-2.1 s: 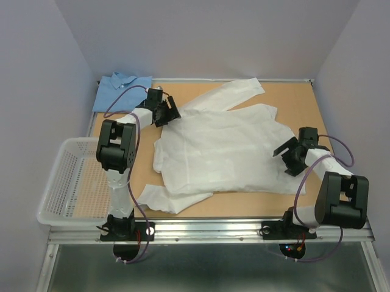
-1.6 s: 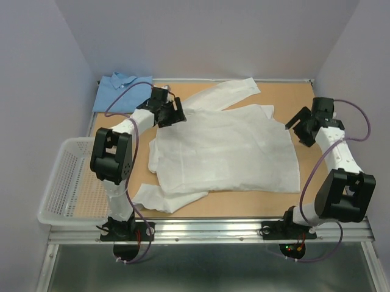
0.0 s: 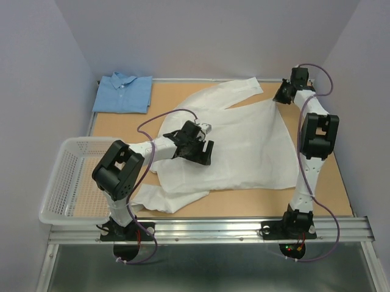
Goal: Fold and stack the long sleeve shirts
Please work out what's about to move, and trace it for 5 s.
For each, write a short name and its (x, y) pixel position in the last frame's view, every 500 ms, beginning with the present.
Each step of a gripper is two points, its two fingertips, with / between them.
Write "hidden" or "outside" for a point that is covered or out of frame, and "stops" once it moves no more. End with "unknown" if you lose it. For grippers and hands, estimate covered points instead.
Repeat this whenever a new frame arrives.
white long sleeve shirt: (219, 147) (219, 146) (219, 146) (220, 146) (222, 148) (224, 143) (226, 137) (227, 130) stops
robot's left gripper: (196, 160)/(210, 165) (195, 158)/(210, 162) (179, 124)/(195, 122) (175, 126)/(189, 122) (173, 121)/(186, 116) (179, 128)/(196, 126) (174, 160)/(190, 157) (174, 131)/(190, 128) (160, 114)/(176, 111) (140, 124)/(157, 118) (142, 122)/(159, 117)
robot's right gripper: (275, 100)/(275, 100) (278, 97)/(292, 104) (273, 144)/(285, 154) (275, 164)/(287, 176) (286, 165)/(297, 179) (259, 154)/(275, 161) (249, 165)/(266, 170) (250, 151)/(267, 155) (207, 155)/(222, 147) (178, 190)/(186, 178) (172, 182)/(172, 182)

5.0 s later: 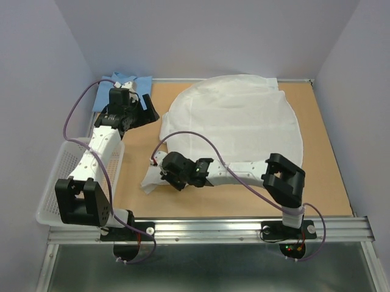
robot's left gripper: (142, 122)/(158, 116) (145, 123)/(161, 119) (157, 147)/(173, 144) (162, 147)/(178, 144) (163, 153)/(179, 150) (166, 144)/(182, 145) (165, 142)/(181, 143) (165, 149)/(181, 147) (164, 161)/(178, 157) (169, 163)/(180, 158) (170, 163)/(181, 158)
robot's right gripper: (172, 182)/(172, 182) (170, 166)/(170, 166) (190, 172)/(190, 172) (206, 144)/(206, 144) (212, 107)/(212, 107) (207, 111)/(207, 111) (214, 172)/(214, 172) (224, 194)/(229, 192) (238, 155)/(256, 156) (289, 162)/(300, 174) (293, 162)/(300, 175)

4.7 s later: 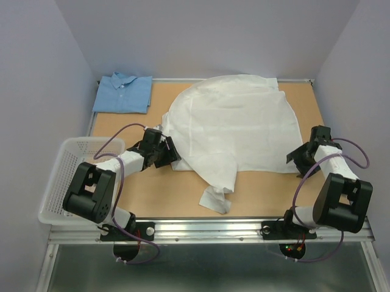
white long sleeve shirt: (232, 130) (232, 130) (232, 130) (232, 130) (229, 132) (227, 130) (228, 125) stops
robot's left gripper: (170, 163)/(181, 158) (170, 163)/(181, 159) (168, 165)/(180, 161) (171, 165)/(180, 161) (177, 167)/(177, 167) (172, 161)/(172, 161) (174, 151)/(174, 151) (175, 152)/(175, 152) (175, 148)/(176, 148) (167, 137)/(180, 134) (160, 142)/(172, 138)
robot's right gripper: (289, 164)/(299, 176) (293, 164)/(299, 175) (297, 167)/(297, 167) (294, 168)/(294, 168) (293, 168)/(293, 168) (298, 164)/(298, 164) (298, 151)/(298, 151) (295, 148)/(295, 148) (296, 145)/(297, 146) (295, 132)/(303, 142) (260, 122)/(275, 125)

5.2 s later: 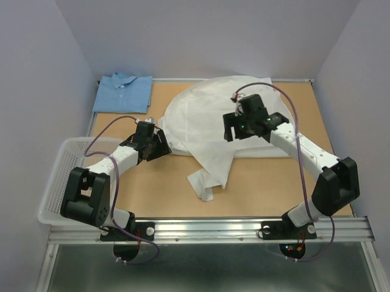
robot's left gripper: (159, 155)/(171, 151) (161, 157)/(172, 151) (161, 156)/(171, 151) (159, 157)/(169, 152) (159, 157)/(170, 152) (159, 157)/(170, 152) (161, 156)/(172, 151) (167, 153)/(171, 151) (169, 154)/(170, 153) (160, 160)/(170, 156) (160, 145)/(169, 142)
robot's right gripper: (226, 137)/(241, 133) (192, 185)/(202, 172) (208, 193)/(215, 179) (211, 190)/(214, 177) (206, 175)/(206, 175) (231, 127)/(231, 127) (241, 117)/(241, 117) (245, 117)/(248, 118) (249, 104)/(265, 107) (268, 128)/(282, 135) (282, 131)/(294, 141)

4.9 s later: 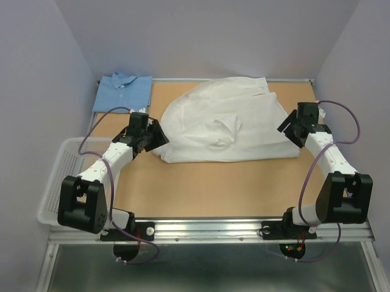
robot's left gripper: (159, 145)/(168, 141) (164, 150)/(172, 148) (170, 152)/(173, 152) (174, 150)/(174, 150) (175, 155)/(175, 155) (174, 154)/(180, 153) (178, 157)/(178, 157) (178, 158)/(178, 158) (178, 158)/(178, 158) (179, 158)/(179, 158) (175, 168)/(175, 168)
robot's right gripper: (282, 131)/(295, 141) (281, 135)/(293, 144) (285, 136)/(297, 146) (286, 140)/(298, 149) (280, 144)/(290, 153) (277, 143)/(287, 151) (270, 133)/(278, 139) (218, 120)/(223, 121) (180, 132)/(185, 131) stops

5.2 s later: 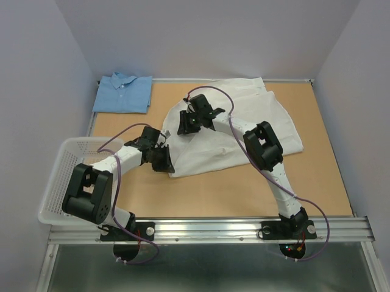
white long sleeve shirt: (230, 127) (229, 127) (229, 127) (228, 127) (227, 127) stops
robot's left gripper: (174, 171)/(174, 171) (165, 154)/(177, 152) (195, 161)/(200, 161) (195, 170)/(196, 170) (193, 169)/(194, 169) (187, 167)/(189, 166) (177, 168)/(182, 167) (173, 160)/(183, 158) (173, 164)/(183, 162) stops
robot's right gripper: (179, 133)/(184, 133) (186, 123)/(198, 122) (271, 129)/(279, 134) (259, 148)/(261, 153) (250, 149)/(252, 153) (281, 150)/(281, 155) (289, 127)/(293, 133) (225, 111)/(234, 111) (214, 129)/(221, 125) (223, 118)/(223, 118) (229, 107)/(229, 107)

